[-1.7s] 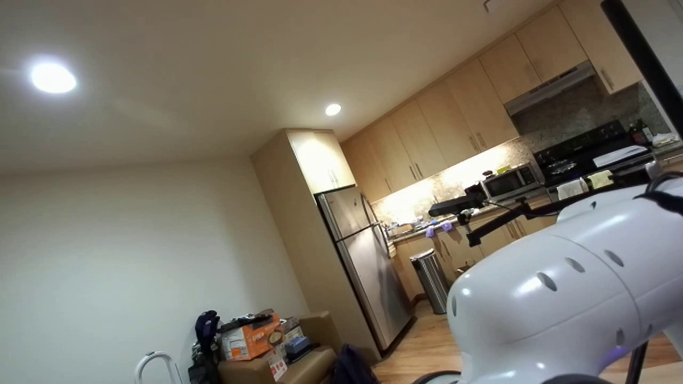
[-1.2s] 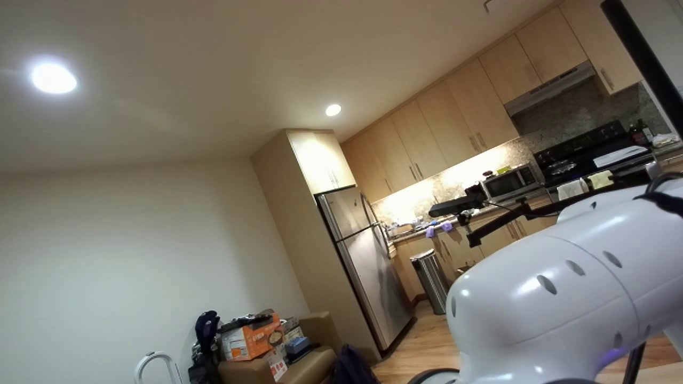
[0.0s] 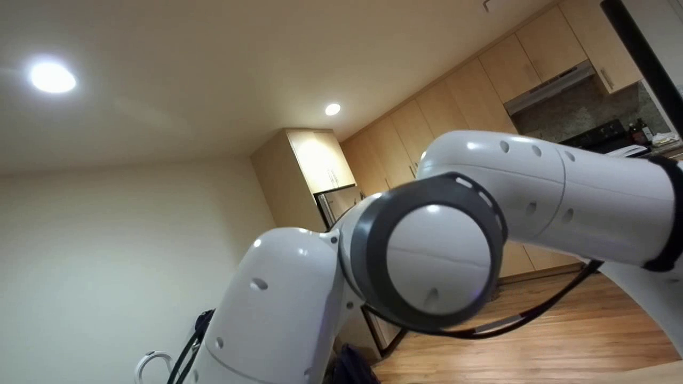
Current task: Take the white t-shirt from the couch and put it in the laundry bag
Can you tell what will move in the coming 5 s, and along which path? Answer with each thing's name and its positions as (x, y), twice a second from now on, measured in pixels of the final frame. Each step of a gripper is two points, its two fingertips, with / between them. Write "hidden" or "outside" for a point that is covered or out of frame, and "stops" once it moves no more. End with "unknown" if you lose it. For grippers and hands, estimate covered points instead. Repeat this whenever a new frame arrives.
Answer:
white t-shirt: hidden hidden hidden hidden (271, 383) (257, 360) (292, 311) (354, 318) (401, 355) (411, 361) (421, 364)
gripper: outside outside outside outside outside (228, 344)/(225, 349) (282, 244)/(279, 247) (336, 260)/(334, 263) (387, 321)/(385, 325) (384, 318)/(382, 322) (415, 326)/(413, 329)

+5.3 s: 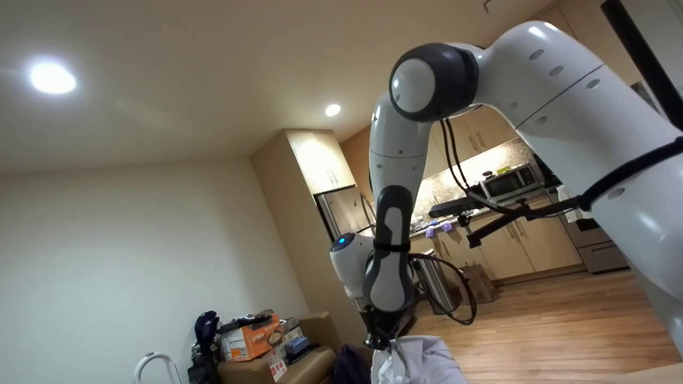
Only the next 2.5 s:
white t-shirt: (417, 370) (431, 374) (445, 379) (456, 382) hidden hidden
gripper: (395, 347)/(393, 350) (373, 379)/(371, 382) outside outside (419, 345)/(403, 360) (418, 340)/(399, 358)

